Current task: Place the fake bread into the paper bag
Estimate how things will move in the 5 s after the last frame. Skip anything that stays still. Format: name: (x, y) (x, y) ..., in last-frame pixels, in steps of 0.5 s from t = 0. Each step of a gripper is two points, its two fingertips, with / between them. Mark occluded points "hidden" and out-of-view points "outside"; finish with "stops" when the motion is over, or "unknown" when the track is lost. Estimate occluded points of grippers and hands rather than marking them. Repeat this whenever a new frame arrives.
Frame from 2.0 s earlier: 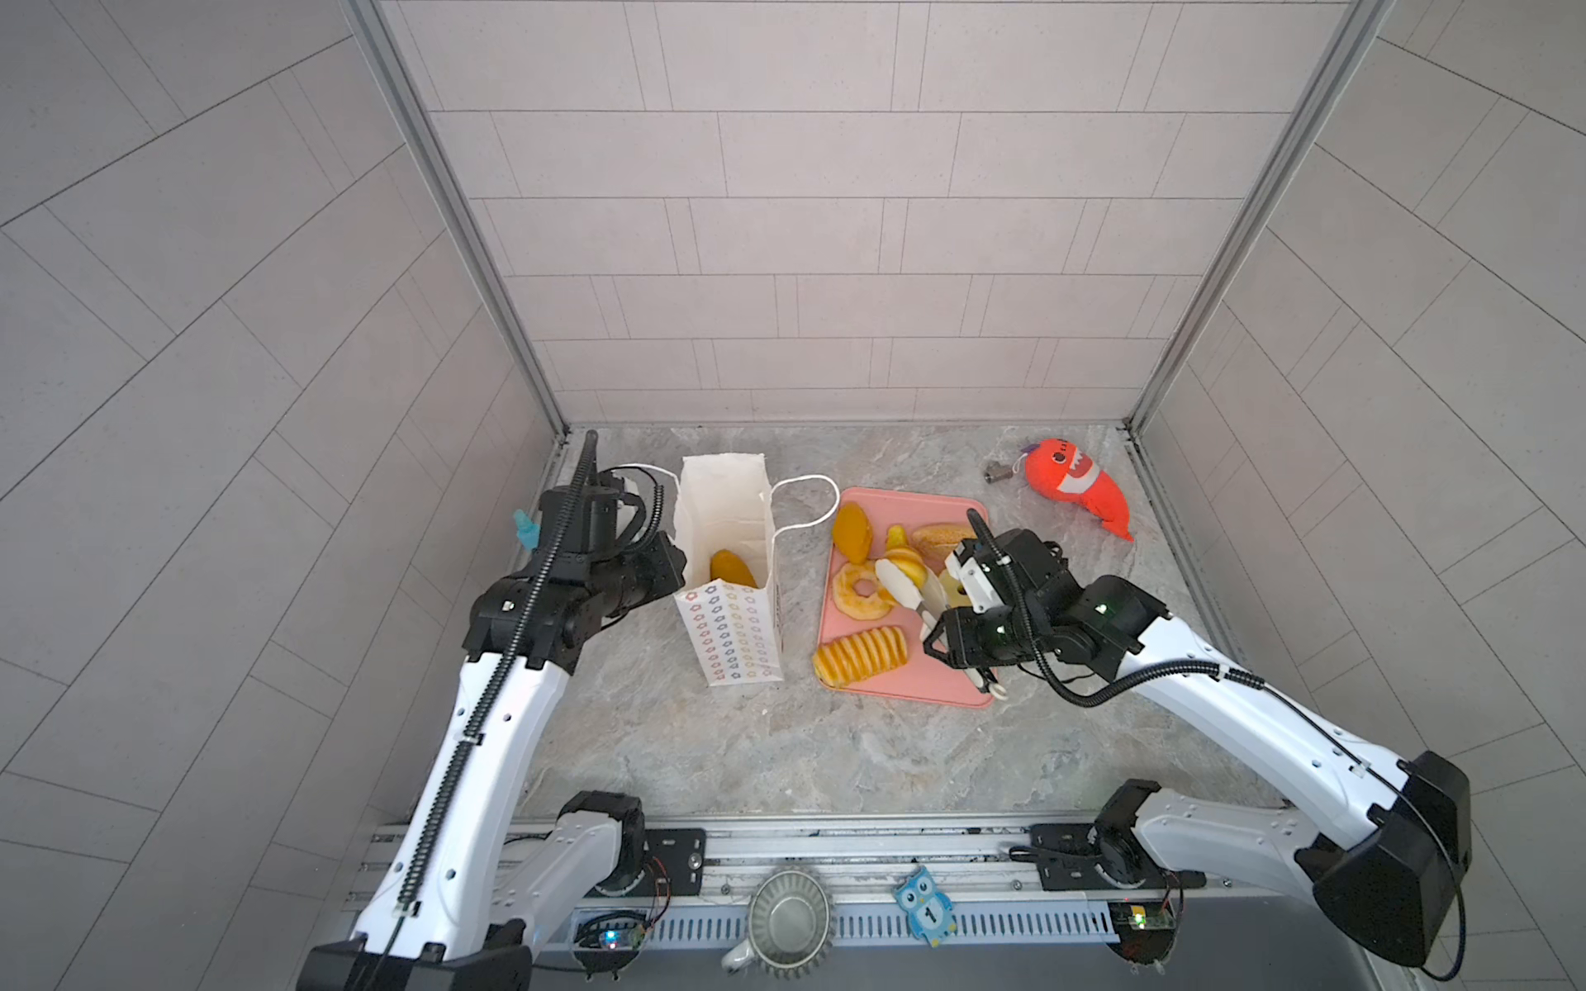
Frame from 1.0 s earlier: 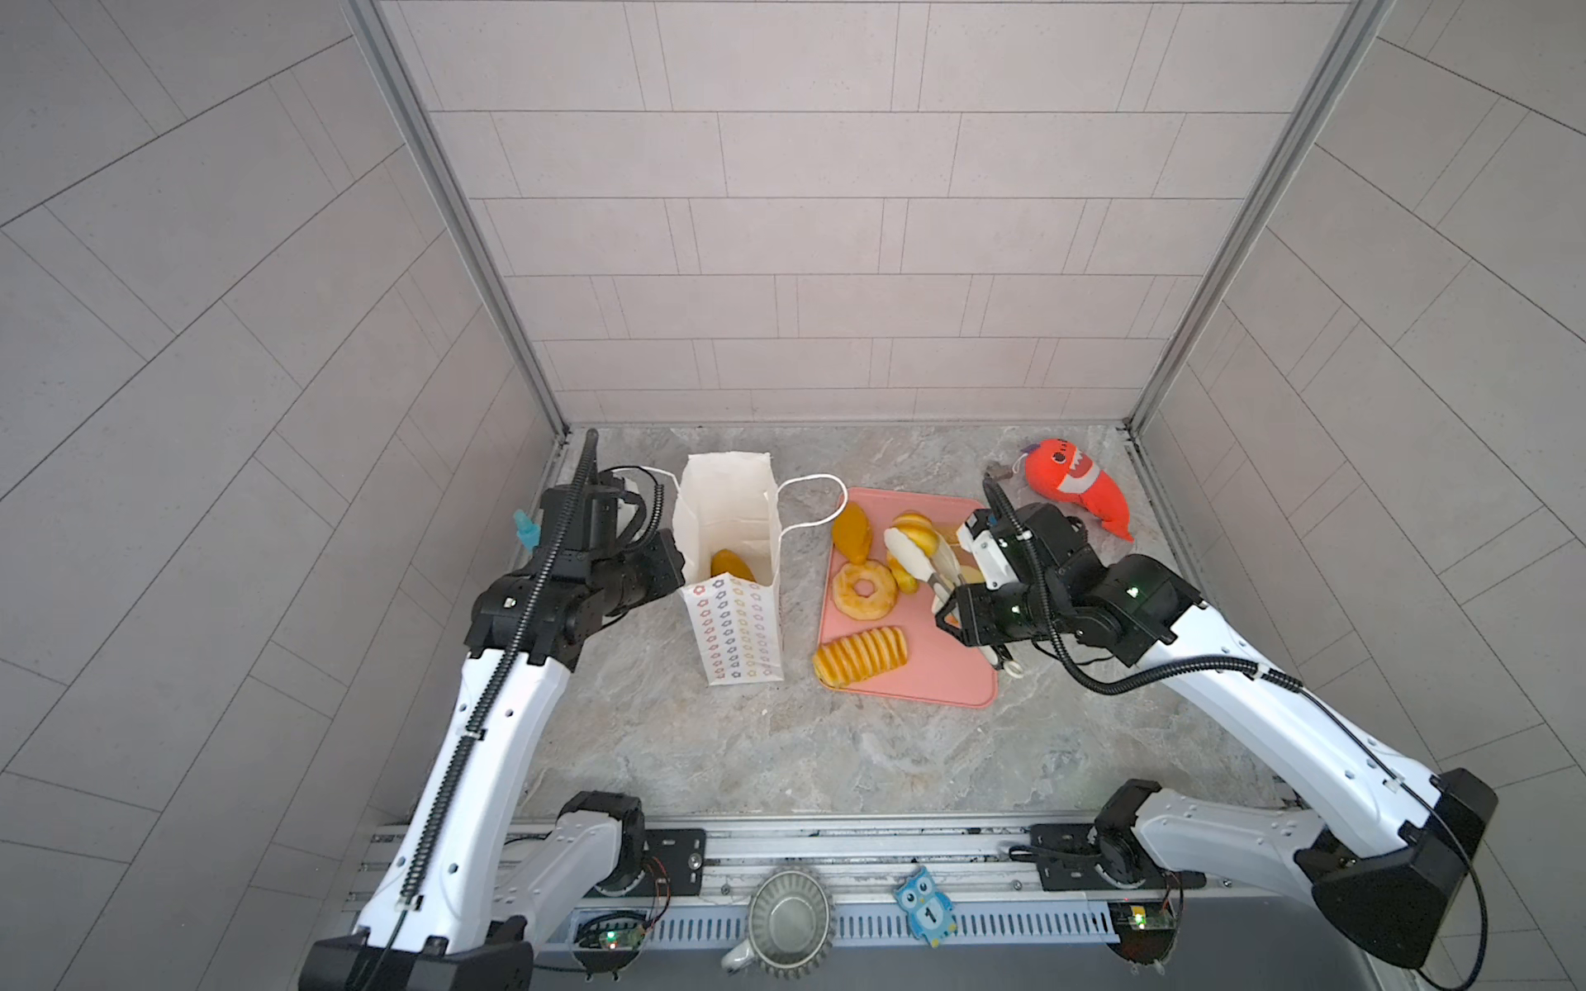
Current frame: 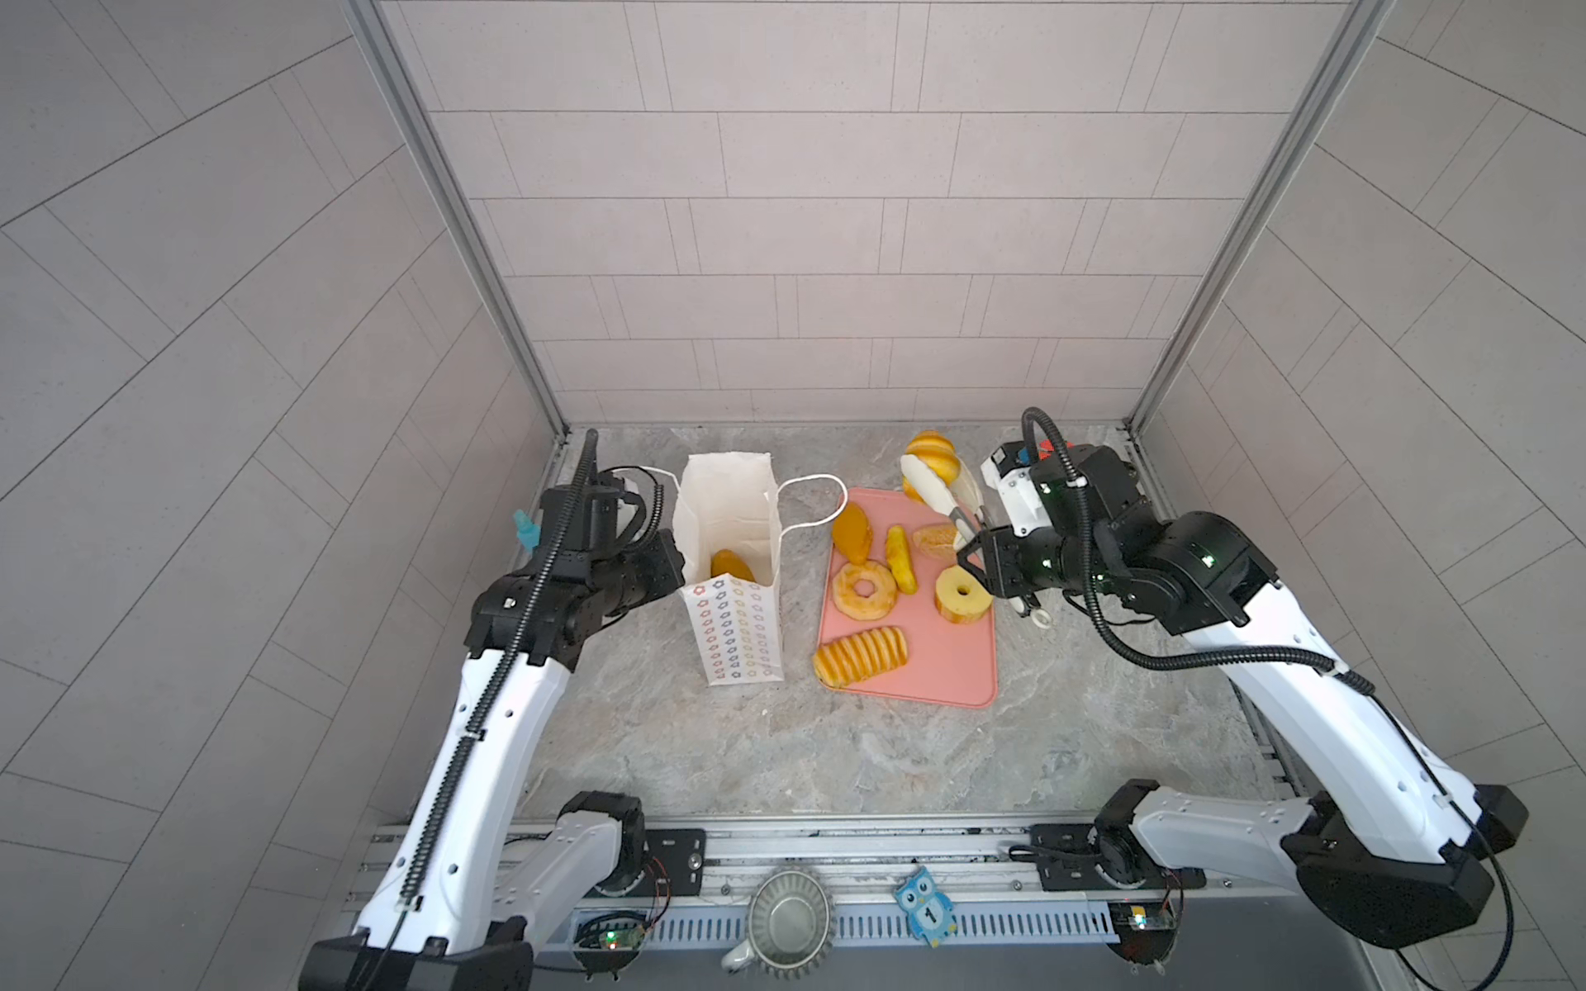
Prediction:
round striped bun: (932, 463) (914, 434) (858, 430) (802, 440) (772, 461) (747, 482) (741, 500) (738, 510) (748, 545) (753, 567) (753, 566)
right gripper: (904, 458)/(944, 453) (890, 429)/(932, 424) (833, 425)/(877, 418) (777, 441)/(822, 428) (747, 466)/(793, 450) (722, 489)/(769, 471) (716, 509)/(760, 486) (714, 521)/(756, 495) (711, 526)/(767, 491) (711, 523)/(776, 483) (721, 498)/(782, 470)

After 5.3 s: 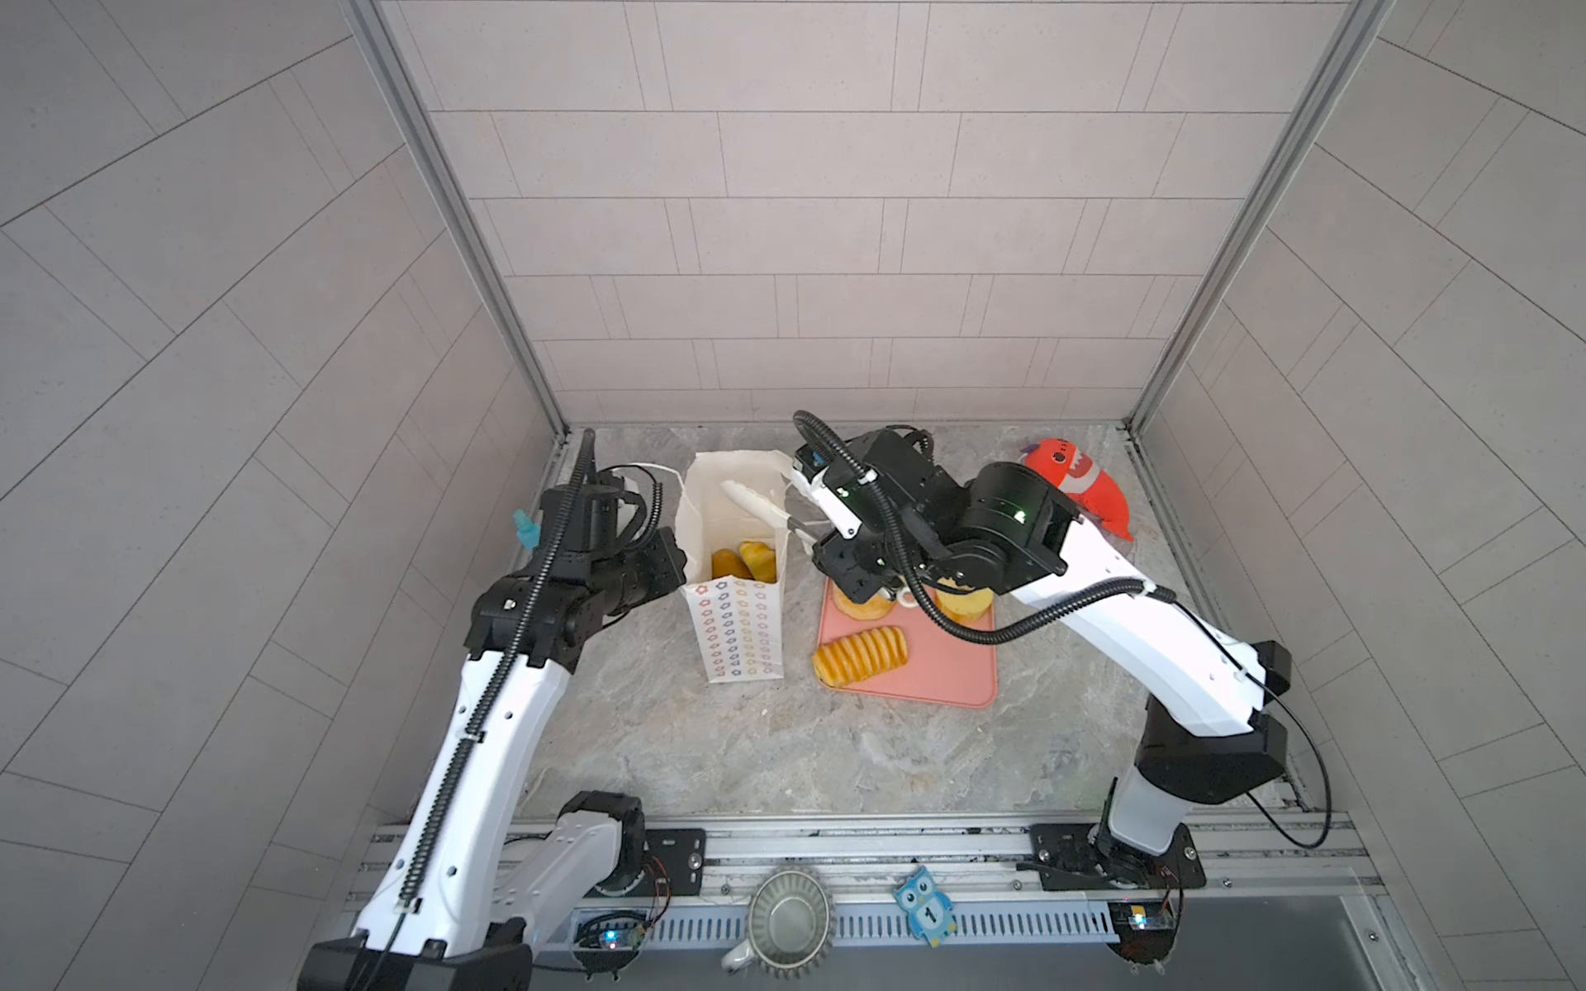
right gripper: (726, 486)/(786, 463) (773, 463)/(826, 433) (836, 470)/(889, 449) (889, 480)/(943, 468) (888, 516)/(938, 501) (881, 537)/(928, 519) (877, 554)/(915, 530) (877, 554)/(910, 532) (878, 552)/(906, 534) stops

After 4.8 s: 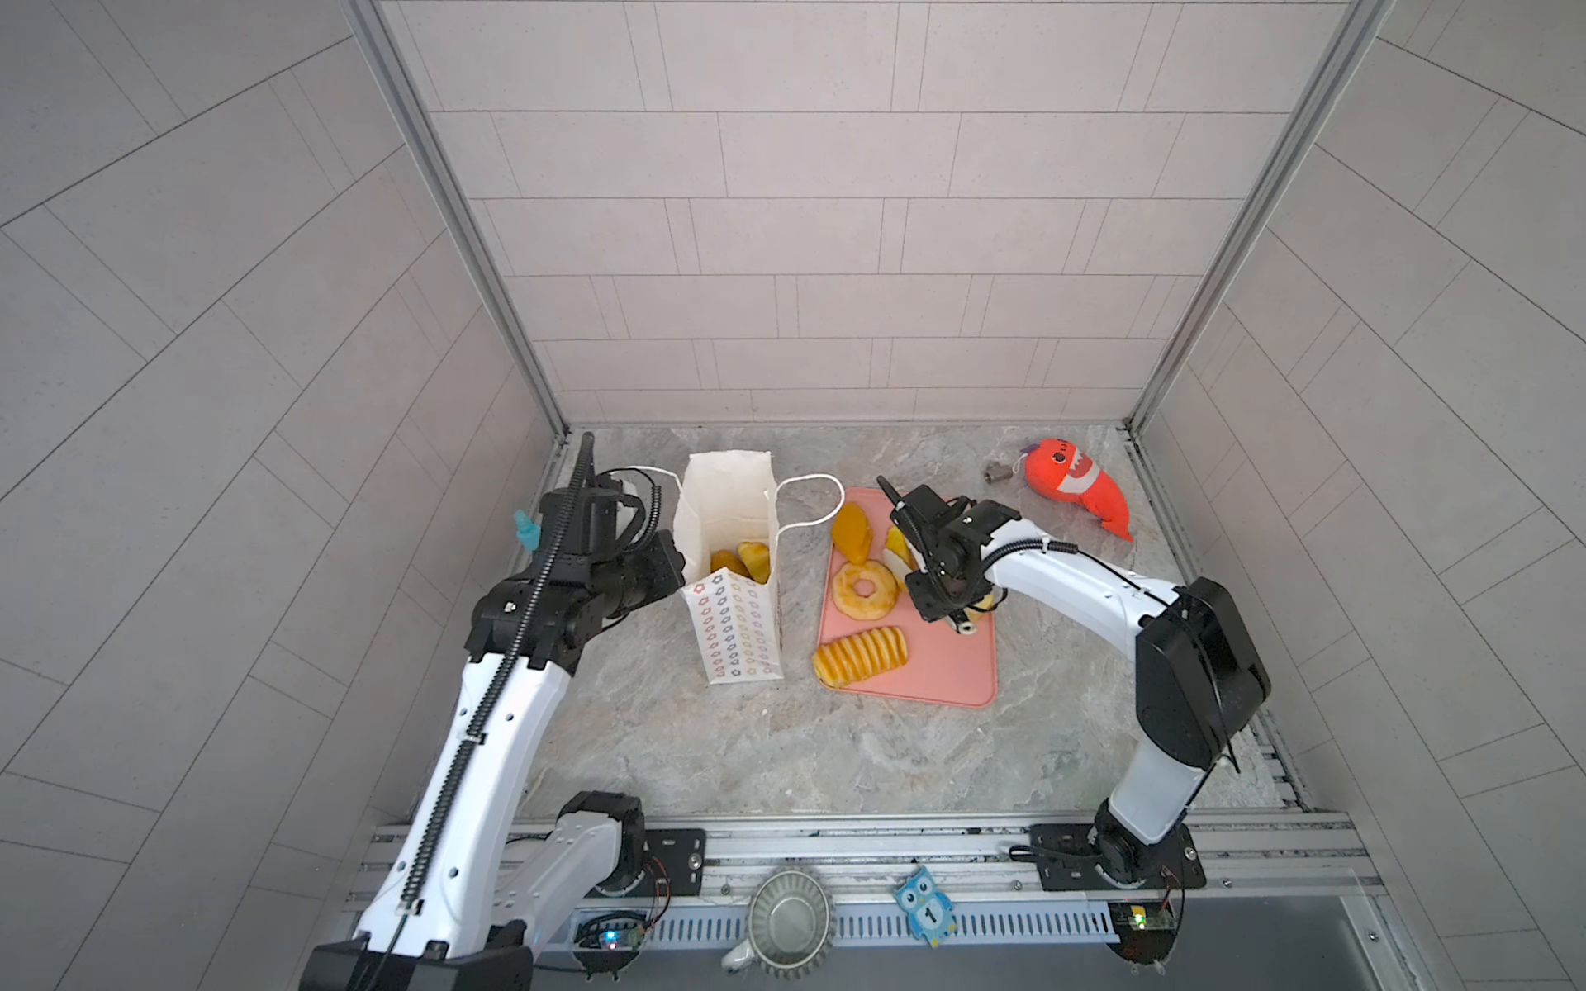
slim yellow twisted bread: (902, 555) (904, 551) (909, 538) (917, 520) (929, 498) (917, 558) (910, 584) stops
right gripper: (887, 550)/(902, 538) (892, 539)/(904, 529) (895, 533)/(912, 523) (897, 515)/(922, 505) (914, 491)/(942, 483) (918, 471)/(949, 467) (915, 497)/(947, 491) (908, 554)/(941, 542) (902, 573)/(938, 560) (889, 578)/(930, 560) (885, 578)/(923, 561)

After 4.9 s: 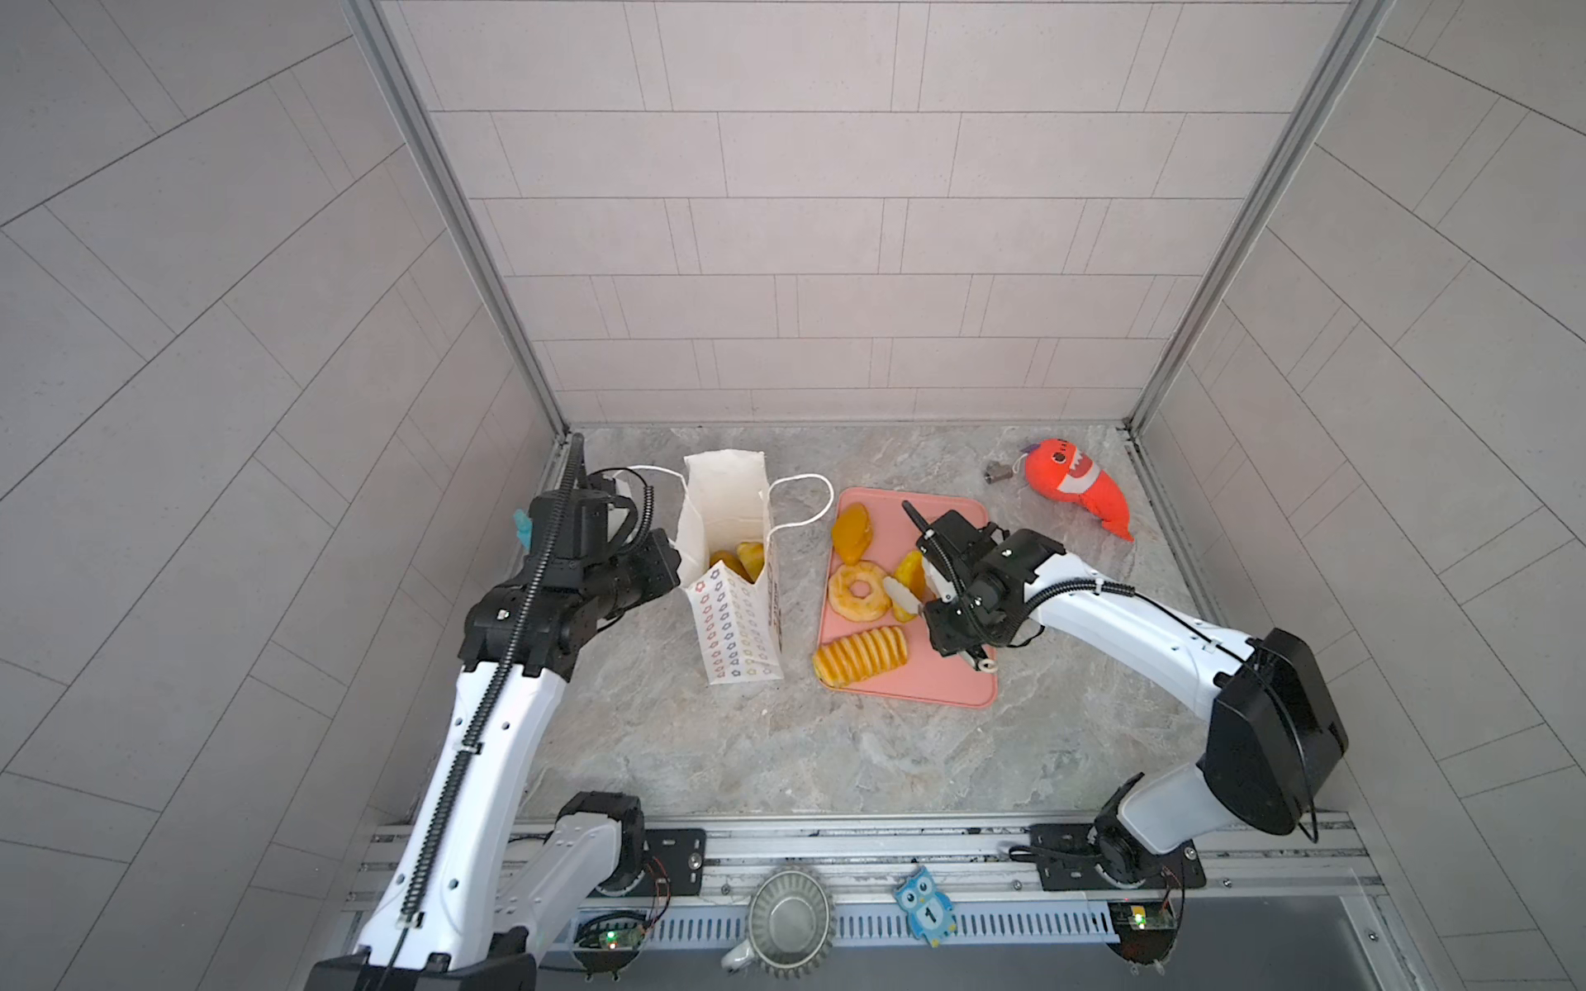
slim yellow twisted bread: (907, 587) (908, 585) (912, 574) (923, 557) (932, 508) (940, 464) (889, 452) (823, 447) (764, 449) (734, 478) (736, 500)
right gripper: (885, 580)/(924, 560) (889, 573)/(919, 561) (897, 565)/(922, 555) (908, 549)/(933, 542) (924, 498)/(946, 493) (933, 454)/(955, 449) (883, 443)/(905, 437) (819, 439)/(840, 432) (761, 442)/(781, 435) (726, 473)/(746, 466) (721, 491)/(746, 476)

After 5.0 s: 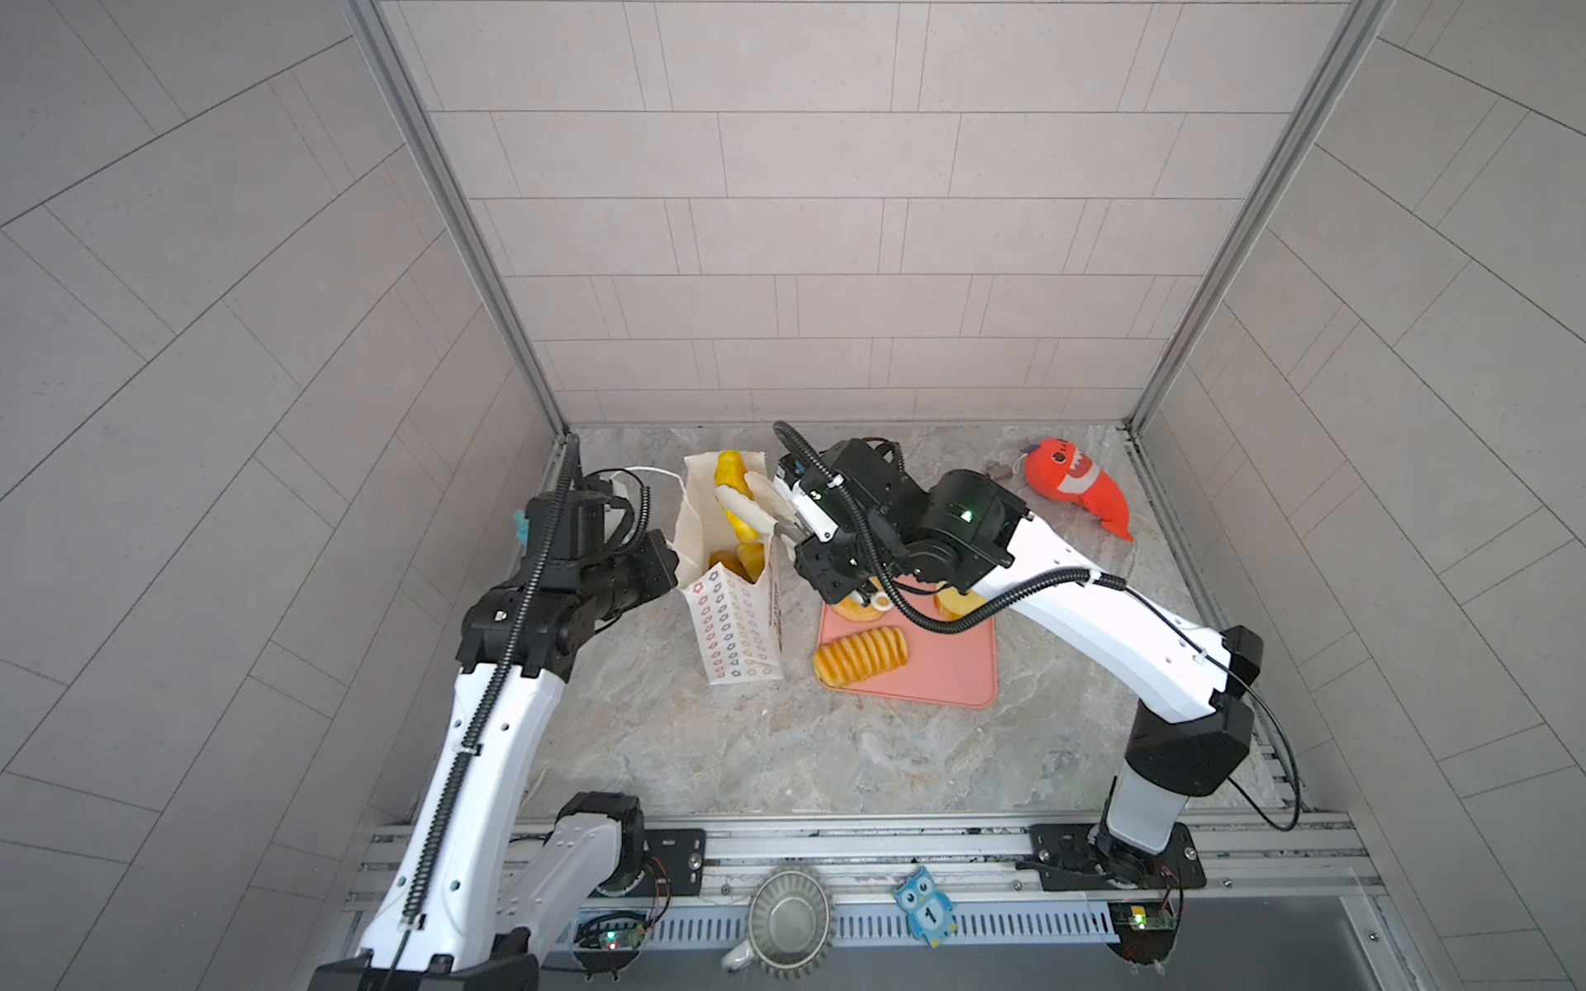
slim yellow twisted bread: (736, 500) (721, 570) stops
right gripper: (721, 491)/(746, 476) (719, 488)/(761, 471) (741, 441)/(781, 421) (823, 406)/(865, 391) (942, 414)/(984, 409) (959, 493)/(996, 486) (961, 533)/(1004, 525) (961, 575)/(1011, 560) (949, 590)/(1004, 570) (934, 607)/(989, 577) (927, 602)/(979, 577)

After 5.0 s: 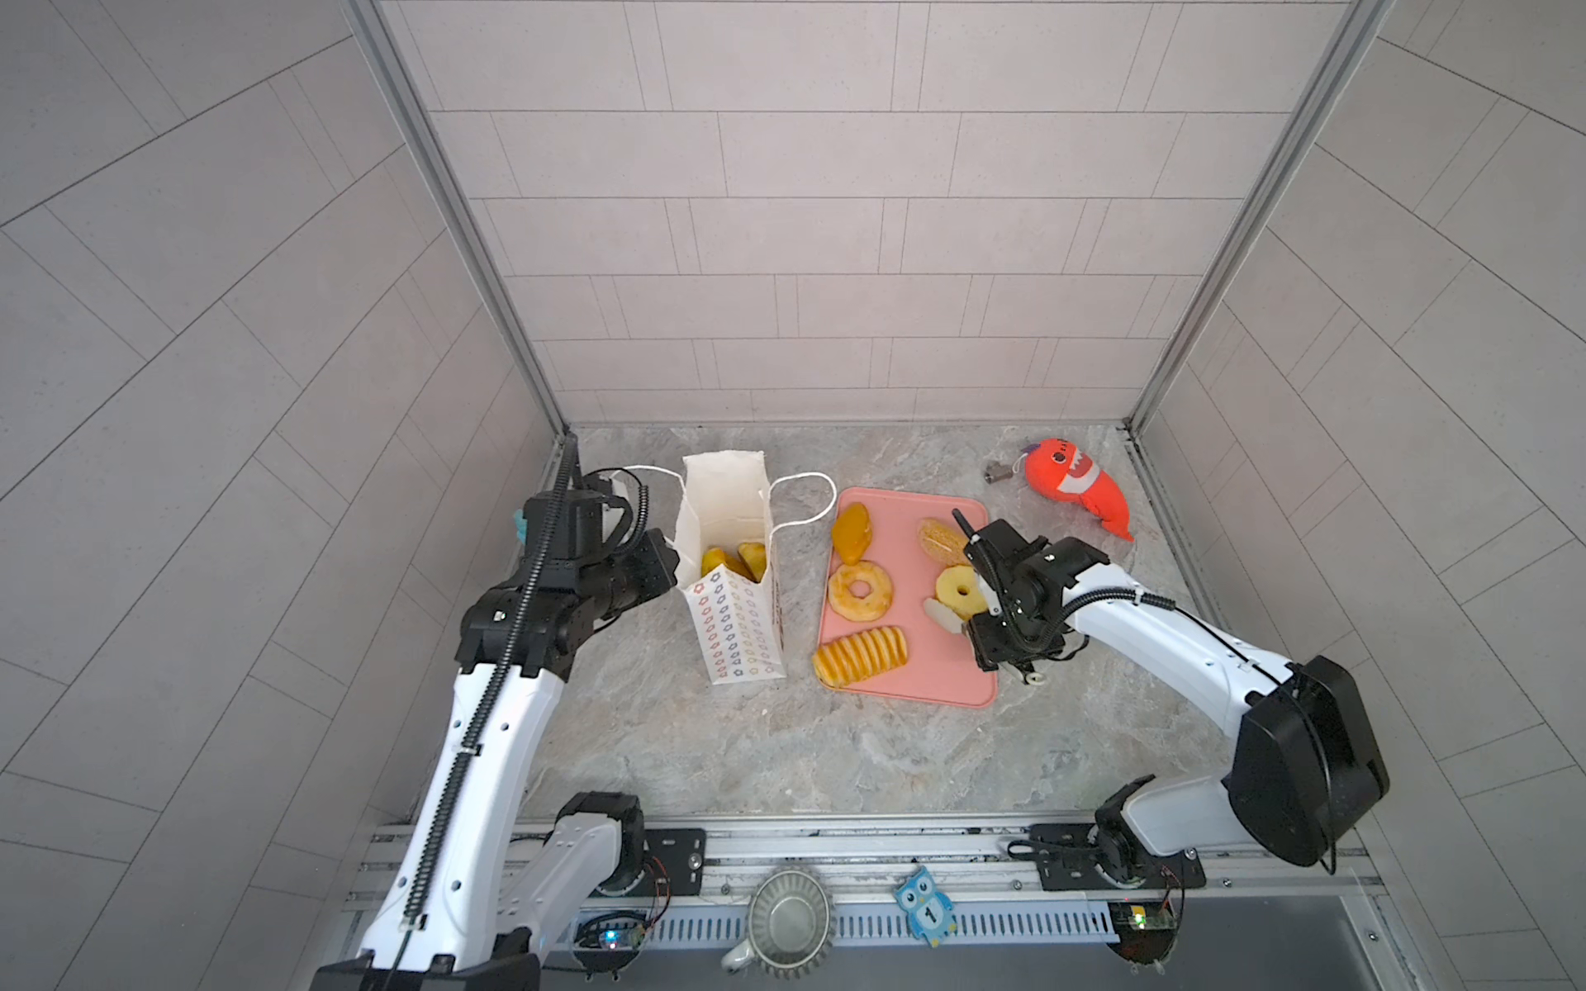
pale yellow ring bread: (964, 592) (961, 592) (965, 583) (971, 544) (978, 489) (984, 434) (984, 414) (969, 411) (916, 417) (863, 422) (820, 426)
right gripper: (927, 602)/(979, 577) (934, 592)/(976, 575) (938, 581)/(980, 564) (942, 540)/(988, 526) (946, 484)/(996, 473) (949, 429)/(1004, 419) (949, 406)/(1006, 399) (937, 404)/(991, 396) (884, 412)/(939, 401) (832, 420)/(887, 405) (790, 426)/(845, 409)

